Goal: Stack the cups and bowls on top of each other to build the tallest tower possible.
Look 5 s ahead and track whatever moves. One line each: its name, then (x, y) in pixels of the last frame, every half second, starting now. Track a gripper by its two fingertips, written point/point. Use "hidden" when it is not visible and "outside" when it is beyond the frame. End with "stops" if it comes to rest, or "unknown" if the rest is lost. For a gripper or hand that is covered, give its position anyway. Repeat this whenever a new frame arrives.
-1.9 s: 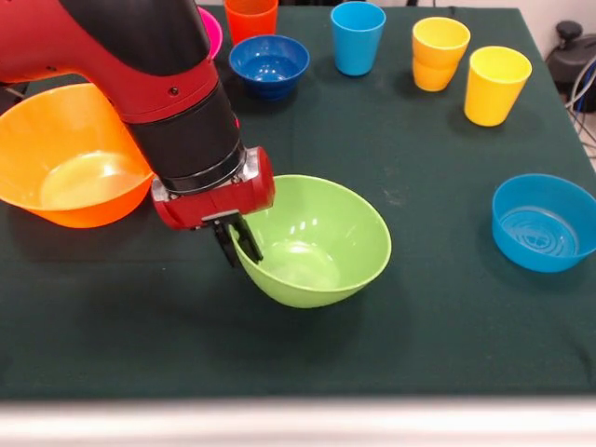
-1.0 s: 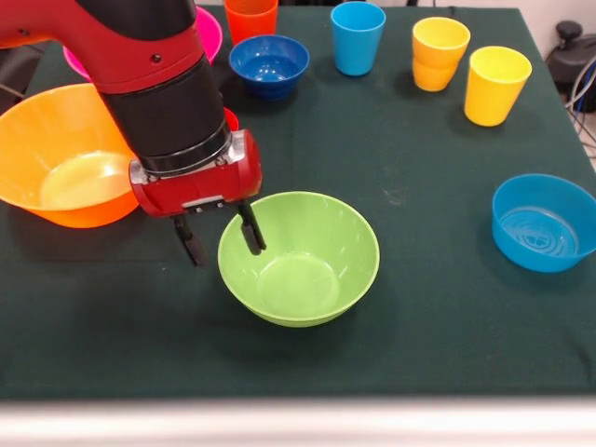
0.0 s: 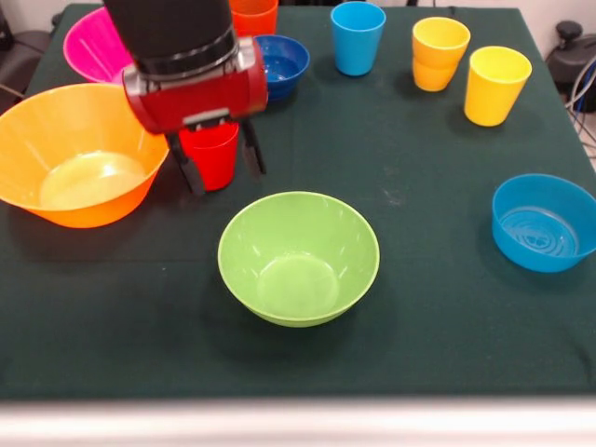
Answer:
gripper: (258, 183)/(213, 195) (266, 140)/(221, 150) (284, 130)/(241, 138) (288, 125)/(248, 129) (250, 115)/(211, 116) (217, 115)/(178, 114) (226, 135)/(188, 135) (236, 134)/(199, 135) (237, 133)/(200, 134) (237, 125)/(201, 126) (220, 107)/(184, 107)

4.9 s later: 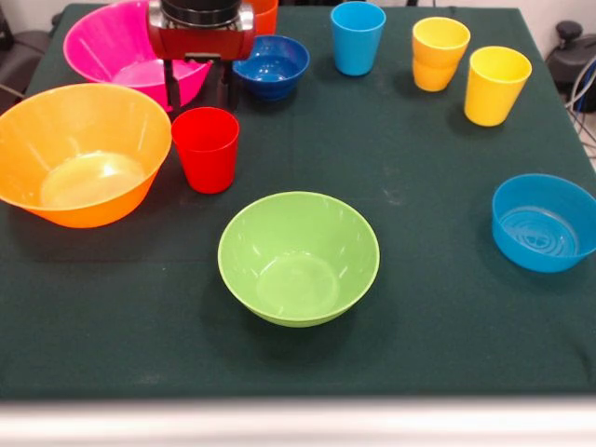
gripper: (212, 103)/(175, 103) (179, 96)/(143, 94) (177, 96)/(140, 94) (176, 95)/(139, 93) (180, 83)/(143, 81) (213, 63)/(177, 62) (280, 76)/(246, 77) (317, 94)/(284, 97) (270, 108)/(236, 109) (242, 113)/(207, 112) (227, 118)/(227, 118)

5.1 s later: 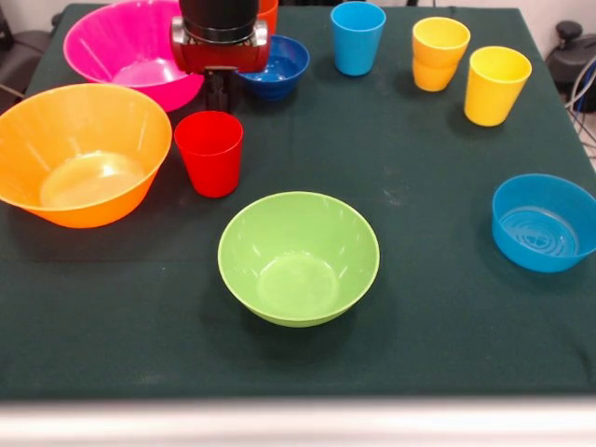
gripper: (225, 116)/(223, 116) (231, 120)/(231, 120) (247, 120)/(214, 120) (246, 121)/(212, 121) (239, 116)/(204, 116) (235, 110)/(199, 109) (239, 107)/(202, 106) (246, 105)/(209, 104) (245, 108)/(207, 107) (236, 115)/(197, 114) (232, 118)/(192, 116)

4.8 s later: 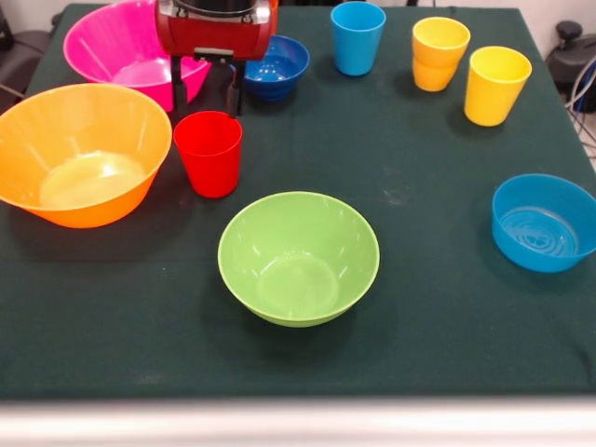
red cup: (209, 153) (209, 153) (209, 153) (209, 153) (209, 153) (209, 153) (209, 153) (202, 150) (199, 148) (191, 133) (211, 127)
gripper: (234, 117)/(194, 115) (234, 119)/(194, 117) (251, 128)/(211, 127) (275, 137)/(237, 137) (270, 143)/(233, 143) (264, 155)/(228, 156) (259, 162)/(225, 162) (236, 161)/(236, 161) (234, 160)/(234, 160) (228, 148)/(228, 148) (240, 133)/(240, 133)

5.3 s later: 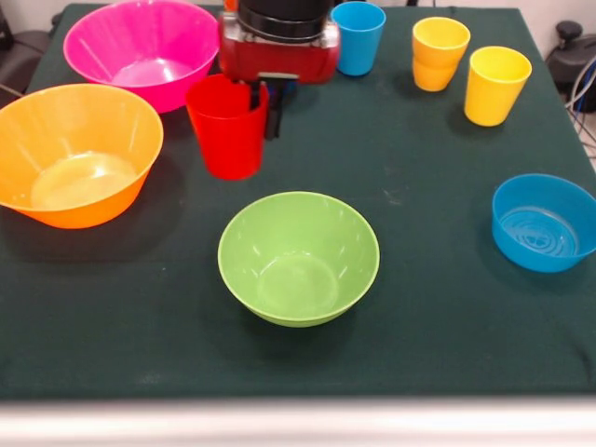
red cup: (228, 125) (279, 142) (291, 171) (279, 195) (276, 209) (280, 217) (276, 223) (277, 223) (284, 223) (286, 232) (283, 235)
gripper: (263, 138)/(263, 138) (317, 152)/(317, 152) (332, 180)/(332, 180) (316, 212)/(316, 212) (312, 220)/(312, 220) (316, 225)/(316, 225) (313, 236)/(313, 236) (316, 237)/(316, 237) (321, 237)/(321, 237) (325, 242)/(325, 242) (324, 252)/(324, 252)

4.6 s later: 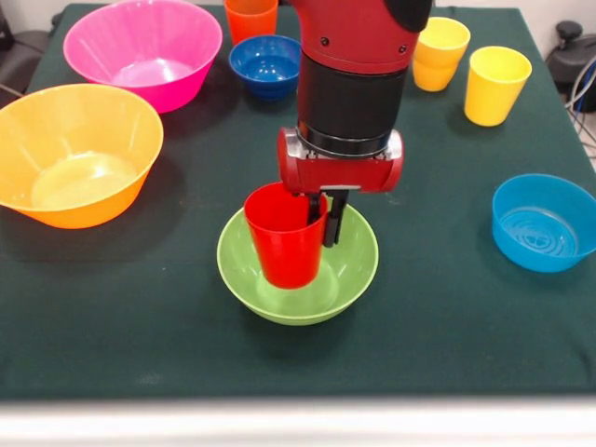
red cup: (287, 234) (282, 235) (274, 233) (263, 225) (271, 226) (291, 229) (297, 231) (284, 234) (277, 238) stops
gripper: (325, 245)/(325, 245) (324, 252)/(324, 252) (315, 247)/(315, 247) (301, 239)/(301, 239) (307, 240)/(307, 240) (331, 243)/(331, 243) (336, 245)/(336, 245) (316, 244)/(316, 244) (313, 241)/(293, 240) (320, 241)/(281, 240) (325, 242)/(284, 241)

